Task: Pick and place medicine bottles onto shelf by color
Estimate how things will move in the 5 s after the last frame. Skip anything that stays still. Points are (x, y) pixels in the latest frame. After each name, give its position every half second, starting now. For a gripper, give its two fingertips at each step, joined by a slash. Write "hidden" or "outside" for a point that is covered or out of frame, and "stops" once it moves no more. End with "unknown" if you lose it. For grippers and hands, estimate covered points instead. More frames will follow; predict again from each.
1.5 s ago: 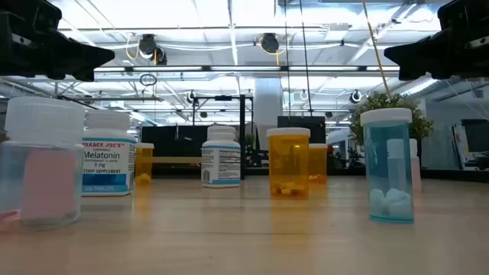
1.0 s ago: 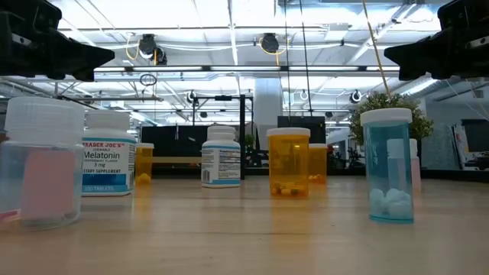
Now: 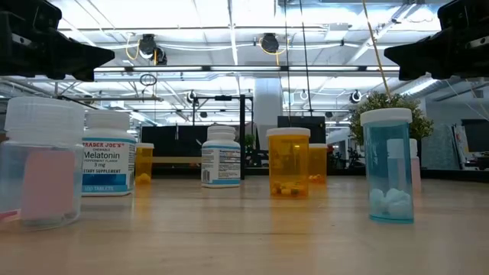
robot's left gripper: (113, 55)/(112, 54) (113, 55)/(112, 54) (113, 55)/(112, 54) (113, 55)/(112, 54) (113, 55)/(112, 54) (116, 57)/(115, 57) (116, 58)/(115, 57) (116, 17)/(114, 15) outside outside outside
robot's right gripper: (386, 56)/(386, 56) (386, 56)/(386, 56) (386, 56)/(386, 56) (386, 56)/(386, 56) (386, 56)/(386, 56) (386, 56)/(386, 56) (386, 56)/(386, 56) (386, 56)/(386, 56) (386, 56)/(386, 56) (385, 56)/(385, 56) outside

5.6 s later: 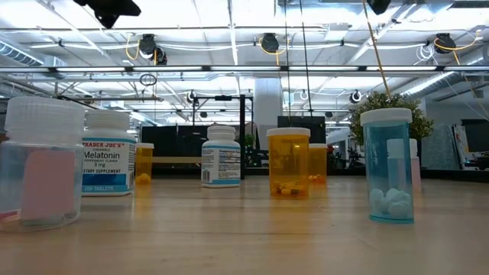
white melatonin bottle: (106, 154) (106, 154) (106, 154) (106, 154) (106, 154) (106, 154) (106, 154) (106, 154) (106, 154) (108, 149) (130, 110)
robot's left gripper: (142, 14)/(141, 12) (145, 28)/(144, 26) (156, 40)/(150, 27) (158, 13)/outside (130, 34)/(110, 4) (130, 75)/(116, 54) (123, 89)/(106, 74) (131, 82)/(129, 72) (116, 121)/(108, 125) (136, 147)/(130, 151) (167, 100)/(158, 96)
robot's right gripper: outside (319, 19)/(319, 19) (328, 48)/(328, 48) (336, 59)/(336, 59) (336, 60)/(336, 60) (338, 62)/(338, 62) (338, 63)/(338, 63) (336, 62)/(336, 62) (331, 67)/(331, 67) (330, 68)/(330, 68) (328, 62)/(328, 62)

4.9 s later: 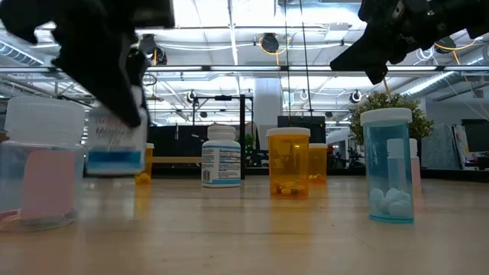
white melatonin bottle: (117, 131) (182, 22) hidden hidden hidden hidden hidden hidden hidden hidden hidden
robot's left gripper: (152, 121)/(142, 120) (208, 13)/(199, 1) outside outside outside outside outside outside outside outside outside
robot's right gripper: (330, 67)/(330, 67) (310, 15)/(310, 16) outside/(273, 6) outside outside outside outside outside/(209, 6) outside/(209, 5) outside/(209, 9) outside/(211, 13)

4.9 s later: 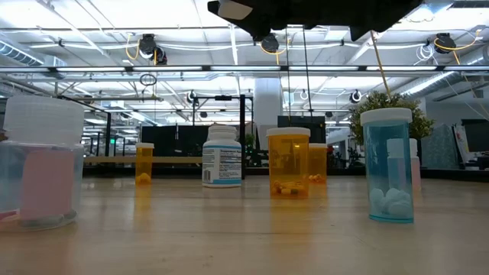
white melatonin bottle: hidden hidden hidden hidden (138, 79) (135, 110) (129, 126) (123, 133) (122, 136) (126, 138) (132, 141)
robot's left gripper: outside outside outside (164, 24)/(180, 22) (133, 74)/(150, 78) (128, 113)/(145, 117) (123, 127)/(140, 130) (119, 132)/(136, 135) (118, 136)/(135, 137) (122, 140)/(138, 140) (127, 143)/(143, 144)
robot's right gripper: outside/(209, 12) (235, 16)/(232, 35) (259, 49)/(253, 68) (306, 16)/(293, 39) (316, 14)/(305, 34) (302, 50)/(298, 55) (304, 59)/(300, 63) (305, 60)/(300, 62) (301, 53)/(297, 56) stops

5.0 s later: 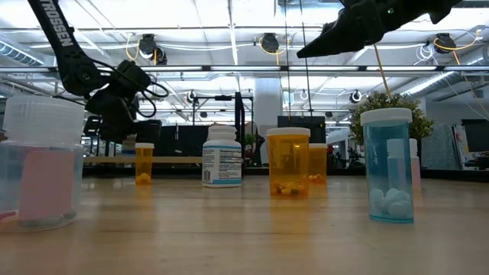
robot's left gripper: (127, 143)/(143, 144) (127, 143)/(143, 144) (128, 143)/(146, 146) (128, 143)/(146, 146) (122, 138)/(142, 142) (126, 131)/(145, 135) (134, 111)/(152, 112) (145, 84)/(162, 82) (142, 114)/(154, 112) (130, 140)/(135, 140) (124, 141)/(129, 142)
robot's right gripper: (302, 54)/(298, 57) (303, 57)/(298, 58) (305, 61)/(300, 62) (306, 63)/(301, 64) (307, 64)/(301, 65) (307, 64)/(301, 65) (307, 64)/(301, 65) (307, 63)/(301, 65) stops

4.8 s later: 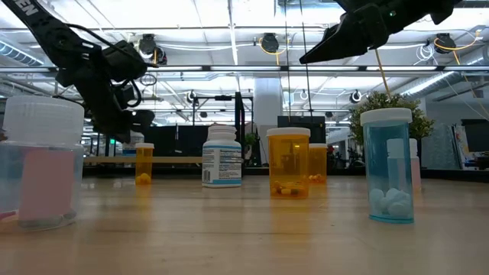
robot's left gripper: (125, 142)/(130, 142) (121, 141)/(126, 142) (126, 148)/(130, 149) (131, 146)/(135, 146) (124, 146)/(128, 146) (122, 149)/(127, 149) (128, 146)/(132, 146) (125, 145)/(130, 145) (133, 147)/(137, 147) (136, 153)/(141, 153) (136, 152)/(140, 153)

